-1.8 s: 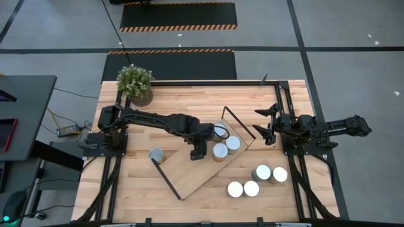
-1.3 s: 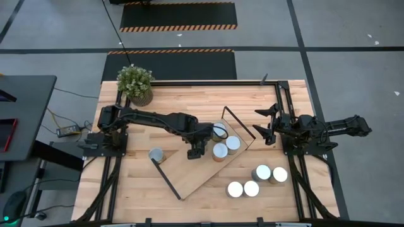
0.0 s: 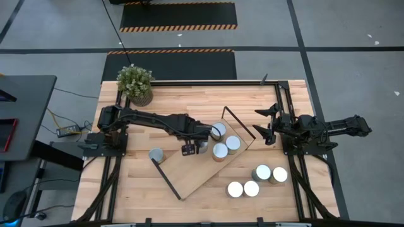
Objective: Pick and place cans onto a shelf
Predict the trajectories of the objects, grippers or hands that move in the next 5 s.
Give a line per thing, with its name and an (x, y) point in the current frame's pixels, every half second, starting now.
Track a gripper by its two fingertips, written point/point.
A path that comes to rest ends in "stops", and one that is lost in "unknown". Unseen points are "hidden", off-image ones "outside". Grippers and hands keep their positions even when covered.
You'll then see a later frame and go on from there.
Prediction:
silver-topped can: (201, 146) (204, 145) (206, 144) (207, 144) stops
robot's left gripper: (186, 127)/(189, 143) (191, 114)/(195, 129) (195, 119)/(199, 134) (176, 126)/(184, 141) (154, 127)/(165, 140) (145, 144)/(157, 154) (148, 140)/(159, 151) (142, 140)/(152, 151) (138, 142)/(147, 155) (137, 153)/(147, 164) (142, 153)/(152, 163)

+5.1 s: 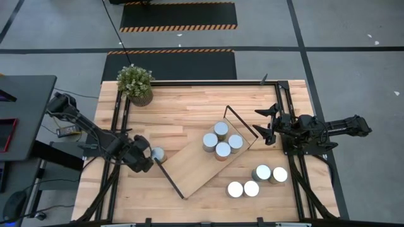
orange can: (159, 155) (163, 152) (167, 150) (171, 147) (173, 146) (173, 146) (173, 146) (173, 146) (173, 146) (175, 145) hidden
robot's left gripper: (144, 151)/(153, 161) (148, 139)/(158, 149) (148, 139)/(158, 147) (155, 139)/(163, 147) (159, 135)/(168, 144) (164, 136)/(172, 147) (169, 131)/(176, 144) (167, 134)/(175, 148) (162, 140)/(170, 153) (166, 137)/(175, 151) (172, 135)/(181, 148)

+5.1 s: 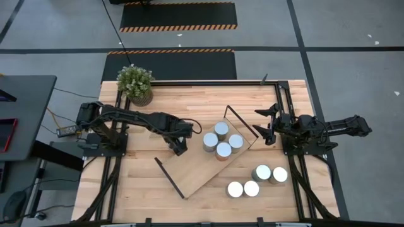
robot's left gripper: (171, 135)/(181, 147) (170, 137)/(177, 149) (170, 137)/(177, 148) (183, 130)/(189, 141) (189, 141)/(195, 153) (189, 142)/(194, 154) (189, 139)/(194, 152) (194, 141)/(199, 154) (192, 136)/(196, 149) (183, 134)/(185, 150) (185, 140)/(187, 155)

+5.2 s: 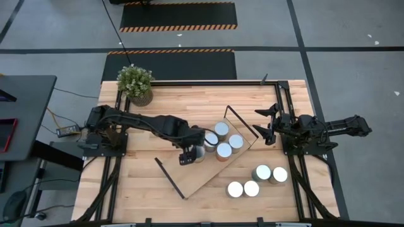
robot's left gripper: (188, 139)/(191, 154) (186, 139)/(187, 154) (192, 125)/(197, 141) (196, 126)/(195, 144) (194, 131)/(192, 149) (188, 123)/(189, 141) (184, 117)/(184, 134) stops
robot's right gripper: (252, 124)/(255, 110) (252, 124)/(255, 110) (252, 124)/(255, 110) (252, 124)/(254, 110) (252, 124)/(255, 110) (254, 117)/(256, 103) (241, 133)/(243, 119) (257, 149)/(263, 136) (279, 166)/(287, 154) (291, 179)/(297, 165) (289, 186)/(290, 170)

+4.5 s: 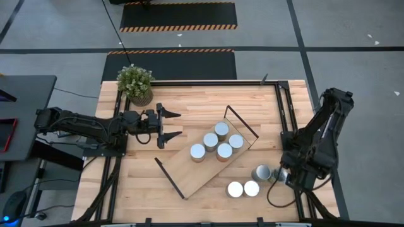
light green can: (278, 175) hidden hidden hidden hidden hidden hidden (273, 180) (263, 178) (229, 179) (211, 176)
robot's right gripper: (291, 179)/(297, 165) (289, 186)/(290, 170) (279, 185)/(280, 169) (273, 187)/(276, 171) (274, 185)/(277, 172) (271, 187)/(276, 171) (265, 185)/(269, 169) (271, 185)/(276, 171) (267, 185)/(272, 173) (230, 185)/(229, 169) (212, 184)/(209, 166)

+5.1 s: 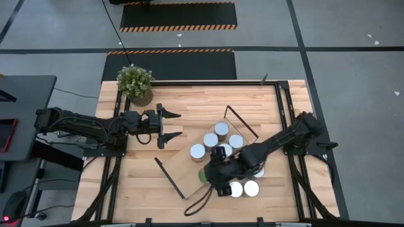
orange can: (198, 153) (198, 153) (198, 153) (198, 153) (198, 153) (198, 153) (198, 153) hidden (192, 156) (187, 163) (185, 166)
light green can: (208, 175) (210, 171) hidden hidden hidden (211, 163) stops
robot's left gripper: (181, 116)/(183, 132) (181, 116)/(183, 132) (181, 116)/(183, 132) (181, 116)/(183, 132) (181, 116)/(183, 132) (180, 114)/(183, 130) (173, 114)/(176, 129) (168, 117)/(169, 133) stops
robot's right gripper: (210, 182)/(208, 165) (211, 178)/(209, 163) (212, 174)/(211, 159) (212, 173)/(211, 155) (205, 163)/(205, 144) (198, 151)/(199, 134) (197, 151)/(198, 134) (186, 157)/(186, 140) (193, 141)/(194, 124) (192, 153)/(192, 136) (196, 166)/(194, 147)

